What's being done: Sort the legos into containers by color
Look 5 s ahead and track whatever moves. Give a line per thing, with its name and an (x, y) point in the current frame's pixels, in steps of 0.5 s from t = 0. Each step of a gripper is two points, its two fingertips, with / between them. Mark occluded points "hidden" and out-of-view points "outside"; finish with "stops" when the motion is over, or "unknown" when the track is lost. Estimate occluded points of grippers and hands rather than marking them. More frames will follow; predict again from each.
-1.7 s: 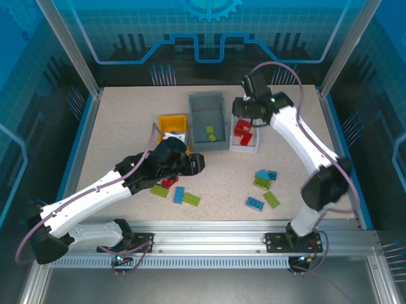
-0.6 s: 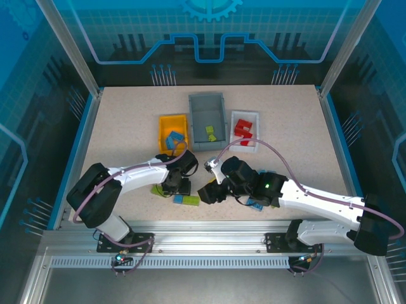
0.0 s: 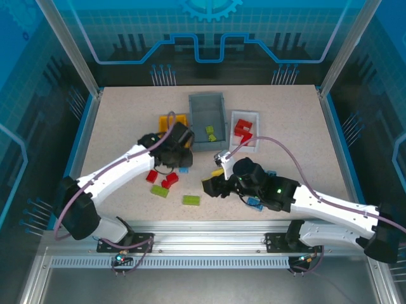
blue rectangular brick: (184, 164) (178, 151) (174, 141) (174, 142) (174, 143) (174, 143) (174, 143) hidden hidden (174, 143) (174, 143)
lime green brick: (191, 200) (191, 200) (191, 200) (191, 200) (191, 200) (194, 187) (199, 166) (200, 153) (202, 140) stops
robot's left gripper: (180, 161)/(187, 161) (172, 128)/(178, 127) (168, 133)/(179, 131) (159, 124)/(171, 120) (143, 163)/(153, 159) (144, 163)/(155, 158) (167, 150)/(176, 145) (191, 145)/(202, 143) (187, 144)/(199, 142) (170, 153)/(183, 151) (207, 183)/(220, 182)
robot's right gripper: (203, 181)/(212, 174) (200, 158)/(211, 153) (201, 160)/(212, 155) (197, 185)/(206, 175) (191, 208)/(196, 194) (192, 203)/(195, 197) (209, 146)/(215, 144) (203, 131)/(209, 131) (202, 126)/(211, 126) (217, 134)/(227, 130) (248, 165)/(259, 162)

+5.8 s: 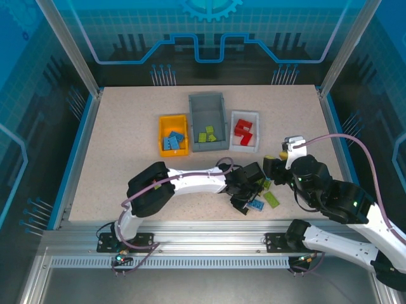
blue rectangular brick: (255, 204) (227, 180) (199, 157) (176, 136) (174, 127) (176, 130) stops
red brick: hidden hidden hidden (172, 178) (172, 178) (172, 178) (172, 178) (172, 178) hidden hidden (211, 143)
robot's left gripper: (248, 210)/(258, 196) (252, 209)/(257, 201) (231, 186)/(235, 180) (165, 134)/(169, 129) (169, 127)/(173, 121) (169, 131)/(175, 120) (154, 124)/(161, 111) (136, 153)/(146, 144) (139, 157)/(149, 148) (141, 160)/(151, 151) (167, 154)/(176, 147)
robot's right gripper: (267, 157)/(280, 154) (267, 156)/(280, 154) (259, 160)/(272, 156) (223, 168)/(234, 161) (205, 160)/(215, 154) (202, 159)/(212, 154) (184, 176)/(195, 166) (176, 186)/(184, 174) (169, 180)/(177, 168) (173, 178)/(176, 172) (220, 141)/(226, 138)

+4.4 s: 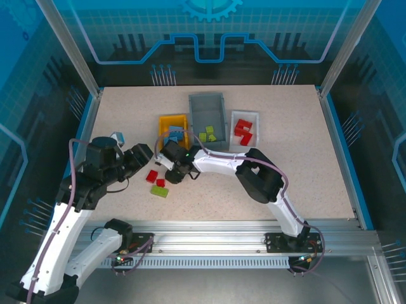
red brick: hidden (204, 146) (239, 130) (239, 139) hidden (240, 138) (240, 138) (240, 138) hidden (240, 138) (240, 138)
lime green brick: (160, 191) (160, 191) (160, 191) (160, 191) (160, 191) hidden hidden hidden hidden hidden (217, 128)
robot's left gripper: (140, 160)/(151, 151) (158, 154)/(167, 146) (198, 157)/(209, 154) (192, 158)/(204, 155) (157, 187)/(171, 179) (157, 201)/(170, 190) (158, 199)/(167, 190) (152, 200)/(157, 195) (176, 153)/(183, 150) (214, 129)/(220, 127) (209, 130)/(220, 125)
robot's right gripper: (171, 177)/(174, 172) (203, 152)/(208, 148) (242, 131)/(249, 132) (236, 134)/(247, 136) (208, 150)/(219, 143) (196, 190)/(205, 178) (197, 188)/(207, 177) (196, 188)/(206, 177) (222, 149)/(235, 145) (228, 141)/(241, 139) (226, 143)/(239, 141)

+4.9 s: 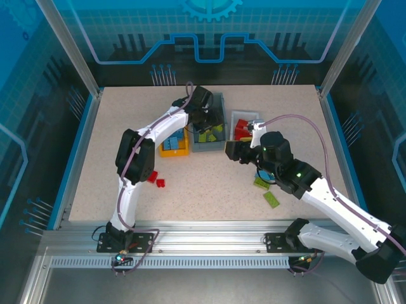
small red brick: (160, 183) (160, 183) (160, 183) hidden hidden hidden hidden hidden hidden (240, 131) (240, 131)
robot's left gripper: (210, 129)/(220, 124) (186, 126)/(196, 120) (136, 158)/(147, 151) (135, 164)/(146, 157) (138, 164)/(148, 158) (180, 156)/(189, 151) (217, 161)/(227, 159) (218, 162)/(229, 161) (225, 164)/(239, 163) (247, 178)/(266, 175) (250, 173)/(267, 170)
robot's right gripper: (228, 142)/(241, 140) (198, 166)/(211, 160) (160, 190)/(171, 180) (157, 188)/(163, 180) (162, 187)/(165, 183) (214, 143)/(219, 141) (238, 132)/(243, 132) (240, 133)/(251, 133) (252, 121)/(266, 121) (284, 147)/(301, 149) (286, 156)/(303, 157)

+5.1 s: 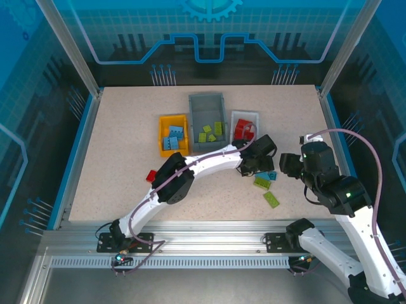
robot's left gripper: (250, 172)/(267, 168) (248, 175)/(264, 172) (251, 175)/(261, 173) (242, 171)/(258, 168) (246, 179)/(262, 175) (251, 178)/(261, 174) (246, 179)/(260, 174) (248, 180)/(264, 174) (249, 181)/(262, 175) (245, 179)/(251, 176) (234, 166)/(240, 164)
robot's right gripper: (286, 156)/(303, 158) (285, 157)/(302, 158) (284, 158)/(300, 160) (284, 158)/(300, 160) (285, 159)/(301, 160) (283, 159)/(300, 161) (283, 160)/(299, 161) (283, 160)/(299, 162) (283, 160)/(299, 162) (282, 161)/(298, 162) (276, 160)/(291, 161)

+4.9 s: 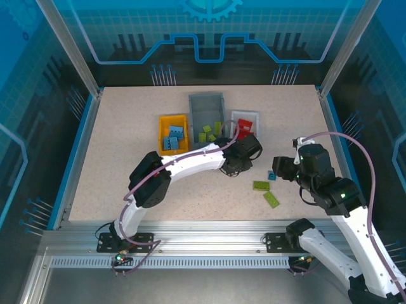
red brick: hidden (152, 176) (152, 176) (152, 176) (152, 176) (152, 176) (152, 176) hidden hidden hidden (244, 139)
robot's left gripper: (236, 169)/(242, 167) (200, 143)/(205, 140) (169, 131)/(173, 129) (168, 131)/(179, 125) (124, 133)/(137, 124) (101, 163)/(113, 152) (100, 166)/(112, 155) (103, 167)/(115, 157) (156, 155)/(168, 149) (209, 159)/(223, 159) (223, 166)/(237, 167)
robot's right gripper: (277, 160)/(293, 161) (244, 166)/(256, 160) (198, 169)/(209, 160) (190, 170)/(202, 161) (157, 181)/(168, 169) (143, 178)/(159, 173) (146, 179)/(160, 177) (153, 177)/(158, 176) (198, 147)/(204, 146) (243, 138)/(248, 138) (239, 136)/(250, 137)

